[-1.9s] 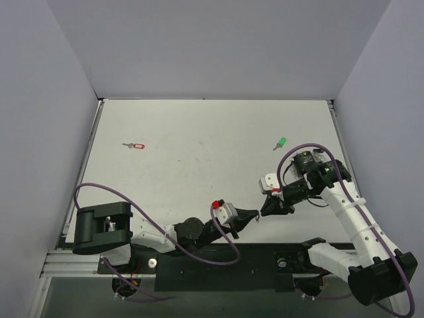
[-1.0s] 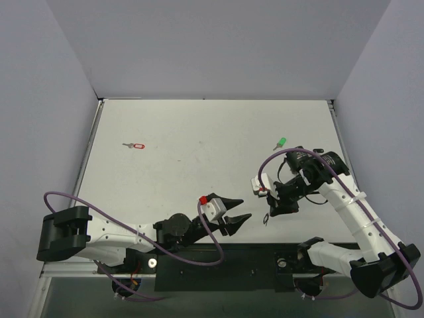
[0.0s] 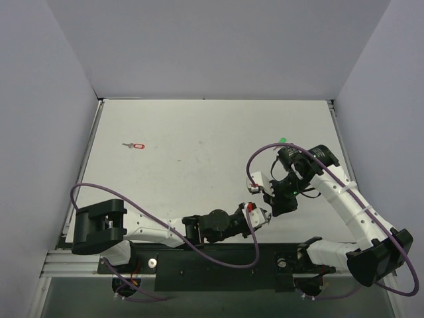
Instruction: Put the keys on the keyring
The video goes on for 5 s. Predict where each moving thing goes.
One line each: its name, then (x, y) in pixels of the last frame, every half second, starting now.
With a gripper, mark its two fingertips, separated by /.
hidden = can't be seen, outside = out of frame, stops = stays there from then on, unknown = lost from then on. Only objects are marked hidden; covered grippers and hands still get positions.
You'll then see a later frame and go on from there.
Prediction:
key with black tag: (269, 217) (269, 218) (269, 218) (270, 219) (270, 219) (269, 218) (259, 213) stops
robot's left gripper: (266, 211)/(269, 218) (268, 208)/(270, 213) (269, 211)/(271, 215) (271, 213)/(272, 214) (271, 213)/(272, 216) (271, 214)/(271, 214) (257, 206)/(257, 206) (259, 209)/(259, 209) stops
robot's right gripper: (274, 216)/(273, 214) (274, 216)/(273, 214) (273, 216)/(273, 214) (274, 217)/(274, 215) (274, 217)/(274, 215) (274, 217)/(274, 214) (273, 218)/(270, 205) (265, 214)/(263, 206) (263, 212)/(261, 206) (262, 212)/(260, 207) (260, 211)/(260, 209)

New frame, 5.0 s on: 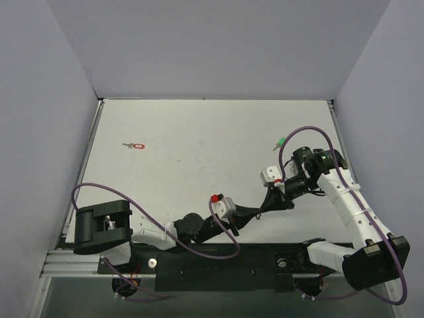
key with black tag: (258, 215) (265, 215) (290, 219) (293, 206) (280, 196) (274, 193) (271, 192) stops
robot's left gripper: (259, 210)/(259, 210) (244, 203)/(250, 211) (222, 188)/(233, 202) (201, 193)/(211, 209) (200, 194)/(210, 211) (199, 200)/(211, 214) (201, 201)/(213, 214) (202, 201)/(213, 215) (200, 199)/(213, 215) (164, 159)/(184, 165) (161, 172)/(180, 178)
robot's right gripper: (260, 211)/(260, 209) (266, 214)/(266, 212) (292, 217)/(292, 215) (298, 207)/(298, 205) (282, 193)/(283, 192) (274, 191)/(274, 190) (269, 192)/(270, 190) (269, 192)/(270, 190) (273, 181)/(276, 178) (301, 171)/(315, 167) (301, 169)/(309, 171)

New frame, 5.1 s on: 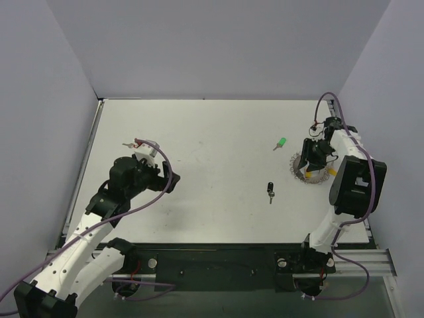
large metal keyring with small loops and yellow tags: (309, 168) (309, 168) (309, 168) (309, 168) (309, 168) (309, 168) (309, 168) (309, 168) (307, 163) (304, 156) (286, 160)
robot's left gripper: (160, 171)/(179, 177) (157, 170)/(176, 175) (157, 170)/(176, 175) (157, 170)/(176, 175) (157, 170)/(176, 175) (156, 169)/(175, 174) (156, 169)/(175, 174) (156, 169)/(174, 174) (155, 169)/(174, 174) (162, 170)/(178, 177) (170, 168)/(182, 181)
robot's right gripper: (299, 169)/(306, 171) (297, 170)/(303, 171) (295, 171)/(298, 172) (294, 170)/(299, 172) (296, 164)/(300, 166) (296, 170)/(300, 172) (296, 170)/(300, 172) (295, 172)/(298, 174) (296, 172)/(297, 173) (310, 157)/(311, 158) (301, 136)/(303, 135)

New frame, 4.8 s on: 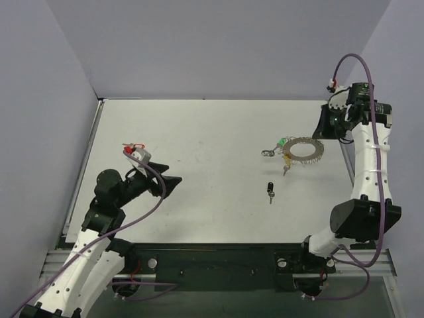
large metal keyring with small loops and yellow tags: (302, 150) (255, 179) (244, 192) (221, 201) (204, 199) (197, 195) stops
robot's left gripper: (168, 167)/(181, 178) (178, 175)/(186, 190) (209, 198)/(215, 211) (192, 190)/(201, 197) (181, 200)/(193, 203) (169, 193)/(182, 191) (174, 184)/(181, 183) (178, 187)/(183, 186) (177, 184)/(180, 184) stops
robot's right gripper: (313, 137)/(315, 137) (263, 159)/(264, 157) (241, 191)/(241, 189) (218, 186)/(218, 185) (215, 174)/(220, 169) (229, 177)/(232, 170) (244, 188)/(248, 180) (244, 185)/(248, 177) stops

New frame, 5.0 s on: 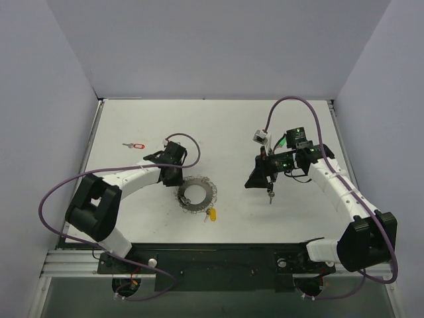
large metal keyring with small loops and yellow tags: (197, 195) (197, 187) (198, 179) (197, 177) (219, 196) (233, 209) (229, 197) (228, 198) (226, 204) (230, 203) (230, 202)
robot's left gripper: (176, 185)/(179, 185) (179, 187)/(179, 187) (185, 171)/(185, 171) (197, 163)/(197, 163) (215, 180)/(215, 180) (227, 191)/(227, 191) (228, 188)/(228, 188) (229, 188)/(229, 188) stops
robot's right gripper: (245, 185)/(249, 178) (245, 185)/(249, 178) (248, 189)/(250, 181) (254, 189)/(248, 170) (239, 193)/(236, 180) (235, 190)/(233, 182) (233, 195)/(231, 191) (233, 195)/(231, 191) (233, 192)/(232, 186) stops

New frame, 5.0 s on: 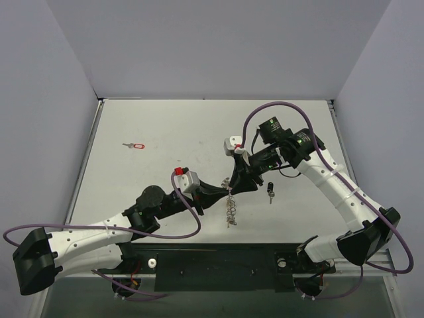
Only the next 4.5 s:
large metal keyring with small loops and yellow tags: (230, 202) (227, 205) (226, 205) (231, 204) (233, 207) (237, 208) (240, 206) (241, 207) (242, 208) (232, 209)
robot's left gripper: (228, 191)/(228, 191) (228, 191)/(228, 191) (228, 190)/(228, 190) (226, 189)/(228, 193) (221, 186)/(225, 194) (235, 192)/(238, 197) (238, 194)/(240, 197) (239, 195)/(241, 198) (241, 195)/(241, 195) (233, 198)/(233, 198)
robot's right gripper: (231, 193)/(229, 187) (230, 192)/(229, 188) (230, 192)/(229, 190) (231, 193)/(231, 191) (240, 196)/(240, 194) (243, 197)/(242, 195) (243, 197)/(243, 196) (243, 197)/(243, 196) (243, 198)/(243, 196) (245, 198)/(243, 187)

